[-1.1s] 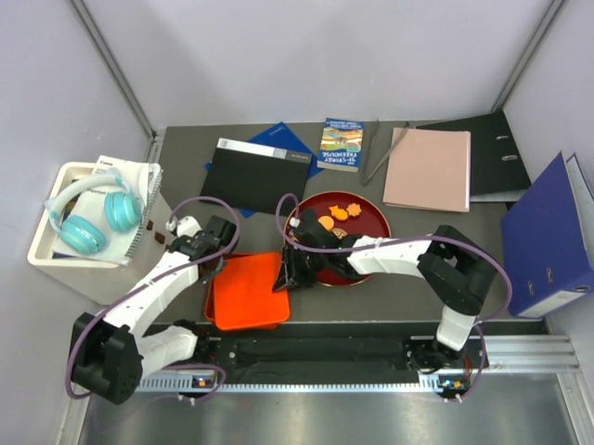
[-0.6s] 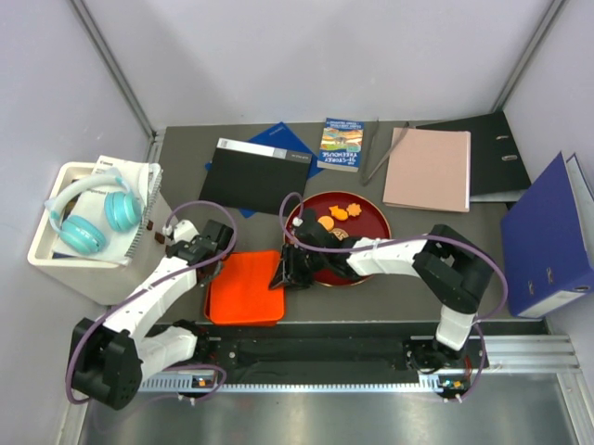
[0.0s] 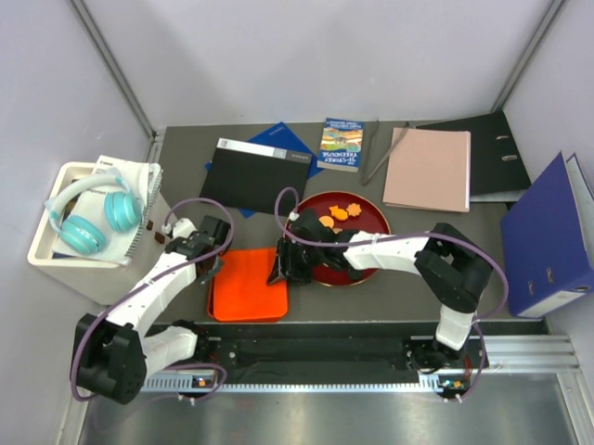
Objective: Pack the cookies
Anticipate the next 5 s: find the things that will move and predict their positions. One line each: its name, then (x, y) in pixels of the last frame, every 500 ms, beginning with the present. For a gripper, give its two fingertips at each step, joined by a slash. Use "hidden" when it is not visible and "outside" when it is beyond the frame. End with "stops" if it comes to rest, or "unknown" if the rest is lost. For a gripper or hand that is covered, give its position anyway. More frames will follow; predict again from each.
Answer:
robot's left gripper: (207, 273)/(207, 273) (199, 251)/(201, 250) (198, 264)/(198, 263) (199, 278)/(199, 278) (202, 282)/(202, 282) (194, 269)/(194, 269) stops
robot's right gripper: (269, 282)/(282, 285) (275, 280)/(289, 282) (295, 271)/(299, 271) (313, 291)/(313, 291) (301, 299)/(301, 299) (291, 300)/(291, 300) (287, 300)/(287, 300) (282, 296)/(282, 296) (296, 304)/(296, 304) (280, 302)/(280, 302) (283, 298)/(283, 298)

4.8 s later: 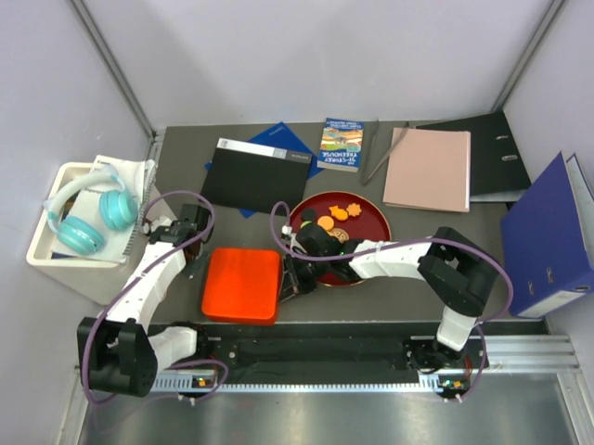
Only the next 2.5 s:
robot's left gripper: (193, 270)/(193, 270) (194, 258)/(194, 258) (220, 250)/(228, 244) (227, 257)/(227, 257) (219, 240)/(231, 232) (223, 234)/(251, 220)
robot's right gripper: (279, 301)/(279, 301) (265, 274)/(265, 274) (262, 277)/(262, 277) (263, 277)/(263, 277) (263, 259)/(264, 259) (290, 222)/(305, 216)

